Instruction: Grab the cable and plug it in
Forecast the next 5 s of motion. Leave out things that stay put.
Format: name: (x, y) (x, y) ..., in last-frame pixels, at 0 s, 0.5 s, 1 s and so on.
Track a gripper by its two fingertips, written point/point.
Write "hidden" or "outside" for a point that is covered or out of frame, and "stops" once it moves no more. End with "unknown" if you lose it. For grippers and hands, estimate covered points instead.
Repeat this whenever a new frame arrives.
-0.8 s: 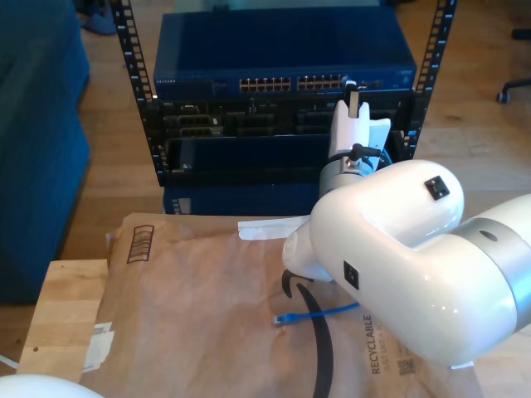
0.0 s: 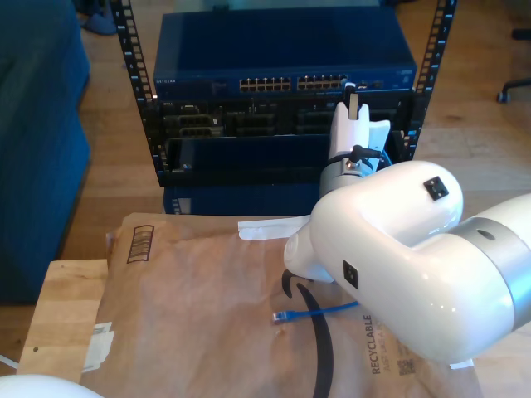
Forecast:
robot's right gripper: (348, 90)/(347, 95) (346, 88)/(346, 92) (346, 88)/(345, 93) (343, 86)/(343, 91) (347, 83)/(346, 88) (351, 84)/(349, 101) (381, 103)/(388, 150) outside outside outside outside

